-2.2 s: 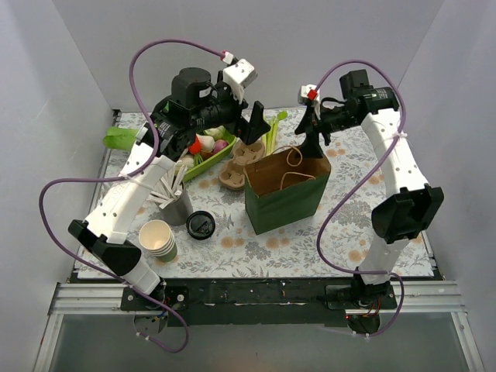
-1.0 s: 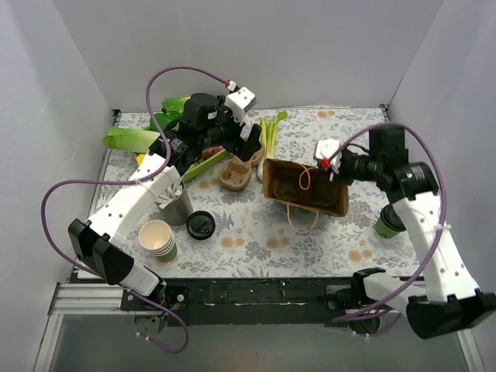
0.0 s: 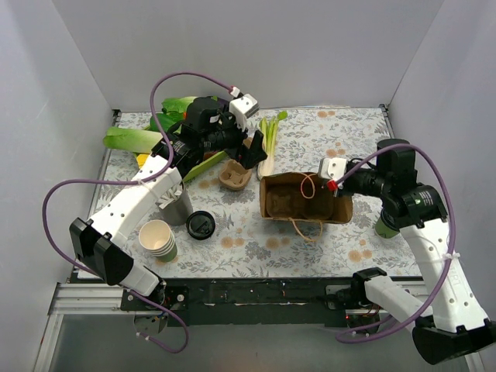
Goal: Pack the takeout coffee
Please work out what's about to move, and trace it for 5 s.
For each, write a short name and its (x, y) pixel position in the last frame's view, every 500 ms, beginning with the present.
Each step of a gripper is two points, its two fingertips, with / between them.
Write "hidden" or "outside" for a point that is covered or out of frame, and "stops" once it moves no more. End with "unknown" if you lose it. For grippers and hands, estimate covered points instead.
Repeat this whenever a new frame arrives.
green paper bag: (305, 198) (304, 222) (301, 218) (299, 198) stops
robot's left gripper: (247, 137)/(267, 155) (246, 142)/(265, 161) (248, 146)/(266, 165) (263, 145)/(272, 170) (274, 150)/(280, 174) (268, 148)/(277, 172) (265, 145)/(276, 168) (262, 152)/(273, 173) stops
robot's right gripper: (318, 173)/(318, 173) (317, 196)/(317, 196) (314, 192)/(314, 192) (306, 181)/(313, 155) (341, 179)/(359, 156) (381, 200)/(406, 192) (388, 207)/(415, 202) (387, 210)/(413, 203) (385, 213)/(410, 207) stops

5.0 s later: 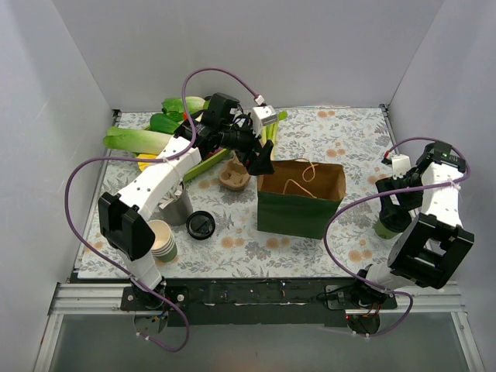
green paper bag: (299, 198) (299, 198) (298, 197) (295, 193) (291, 187) (289, 186) (288, 184) (286, 184) (283, 182) stops
green coffee cup with black lid: (392, 222) (382, 214) (377, 210) (376, 207) (376, 207) (375, 206) (374, 206) (374, 204) (372, 202) (371, 199) (374, 168)
robot's left gripper: (262, 152)/(274, 172) (262, 153)/(274, 172) (263, 154)/(275, 172) (259, 159)/(271, 180) (257, 159)/(269, 181) (256, 164)/(268, 185) (256, 163)/(268, 184) (256, 164)/(268, 185) (256, 164)/(268, 185) (257, 164)/(268, 185) (260, 141)/(274, 161)
robot's right gripper: (384, 216)/(406, 209) (376, 205)/(400, 204) (378, 192)/(402, 188) (377, 196)/(396, 185) (386, 203)/(389, 177) (380, 211)/(375, 185) (380, 213)/(374, 190) (378, 208)/(378, 188) (369, 199)/(383, 188) (367, 198)/(383, 191) (377, 160)/(397, 150)

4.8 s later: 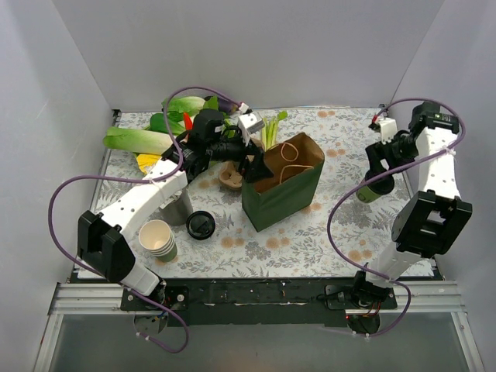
green paper bag: (283, 181) (283, 181) (283, 181) (281, 181) (284, 181) (287, 182) (291, 183) (294, 183) (294, 186) (289, 188) (290, 186)
green coffee cup with black lid: (375, 187) (372, 131) (359, 116) (357, 117) (350, 117) (334, 133) (318, 150) (304, 177) hidden hidden hidden
robot's left gripper: (261, 153)/(273, 174) (245, 132)/(262, 146) (268, 136)/(278, 154) (284, 145)/(290, 160) (288, 147)/(289, 148) (289, 143)/(290, 144) (299, 149)/(300, 150) (302, 150)/(303, 151) (302, 158)/(303, 159) stops
robot's right gripper: (372, 182)/(389, 173) (373, 130)/(394, 120) (364, 116)/(382, 107) (362, 117)/(380, 108) (357, 118)/(374, 108) (347, 127)/(365, 100) (329, 161)/(338, 135) (311, 186)/(312, 158) (315, 205)/(313, 177) (310, 198)/(308, 171) (306, 193)/(302, 165)

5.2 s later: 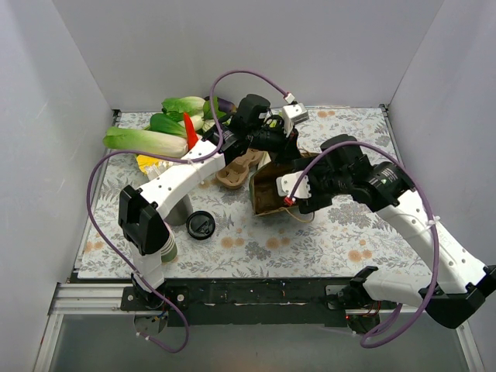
robot's left gripper: (303, 160)/(304, 161) (306, 167)/(306, 168) (305, 164)/(306, 165) (301, 157)/(302, 157) (302, 159)/(303, 160) (301, 159)/(304, 163) (298, 153)/(303, 159) (273, 127)/(280, 130) (261, 134)/(273, 136) (271, 153)/(281, 156) (272, 162)/(282, 166)
robot's right gripper: (306, 194)/(301, 167) (314, 207)/(306, 182) (314, 201)/(307, 177) (310, 200)/(306, 175) (305, 199)/(307, 174) (308, 198)/(304, 174) (307, 195)/(298, 173) (306, 195)/(296, 173) (301, 191)/(291, 169) (297, 189)/(289, 165) (305, 197)/(295, 174)

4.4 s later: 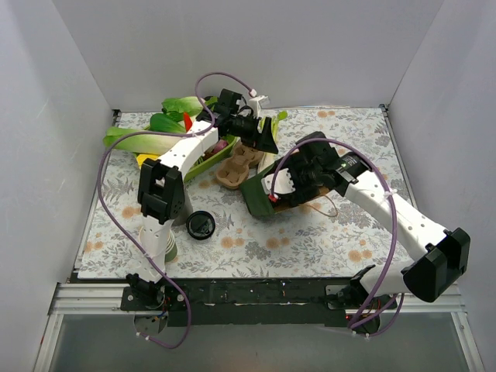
robot's left gripper: (267, 149)/(279, 152) (273, 162)/(283, 166) (269, 161)/(279, 165) (267, 159)/(278, 162) (265, 162)/(276, 164) (264, 165)/(275, 167) (263, 166)/(274, 168) (261, 162)/(272, 163) (253, 143)/(264, 145) (250, 150)/(261, 153) (249, 149)/(261, 151)
robot's right gripper: (298, 188)/(290, 164) (304, 199)/(295, 176) (305, 191)/(296, 169) (300, 189)/(291, 167) (298, 188)/(289, 166) (296, 184)/(286, 162) (295, 185)/(284, 164) (294, 182)/(281, 163) (302, 190)/(287, 172) (308, 205)/(295, 186) (309, 202)/(300, 182)

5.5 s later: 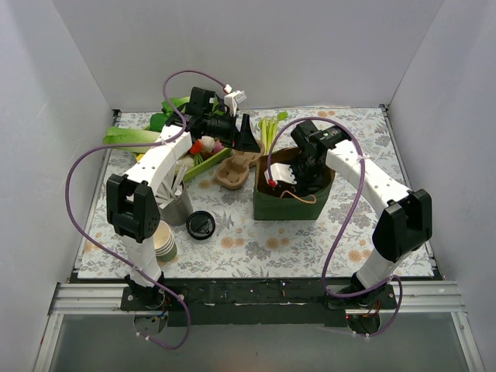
robot's right gripper: (308, 201)/(300, 180) (308, 201)/(300, 180) (308, 201)/(300, 180) (307, 201)/(300, 180) (307, 200)/(300, 180) (307, 200)/(301, 179) (307, 200)/(301, 179) (307, 200)/(301, 179) (306, 200)/(301, 179) (304, 197)/(300, 172) (306, 190)/(303, 164)

